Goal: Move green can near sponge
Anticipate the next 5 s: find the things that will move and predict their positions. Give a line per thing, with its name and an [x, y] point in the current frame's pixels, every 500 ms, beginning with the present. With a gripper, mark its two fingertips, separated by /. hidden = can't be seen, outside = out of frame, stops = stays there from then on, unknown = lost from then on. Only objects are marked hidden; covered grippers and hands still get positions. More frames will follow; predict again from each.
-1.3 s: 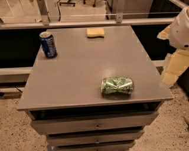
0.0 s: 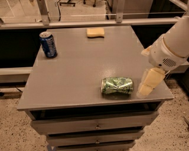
green can: [117, 86] [117, 86] [117, 86] [117, 84] [119, 80] [122, 74] [122, 68] [120, 62] [119, 52] [118, 42] [116, 40]
robot gripper with yellow fingers: [141, 96]/[142, 53] [131, 101]/[136, 62] [124, 102]/[130, 68] [118, 98]/[124, 73] [120, 90]/[124, 73] [124, 83]/[128, 67] [124, 77]/[128, 61] [123, 72]/[127, 56] [121, 60]/[125, 46] [119, 50]/[123, 37] [117, 47]/[120, 35]

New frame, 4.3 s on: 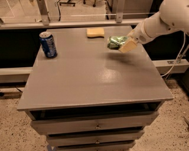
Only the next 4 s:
green can: [119, 43] [116, 40] [114, 38] [113, 36] [114, 35] stops
robot gripper with yellow fingers: [120, 51]/[124, 38] [118, 48]/[121, 36] [115, 45]/[119, 34] [113, 43]/[117, 32] [113, 42]/[118, 31] [112, 46]/[120, 29] [113, 46]/[122, 26] [121, 45]/[130, 22] [138, 45]/[148, 19]

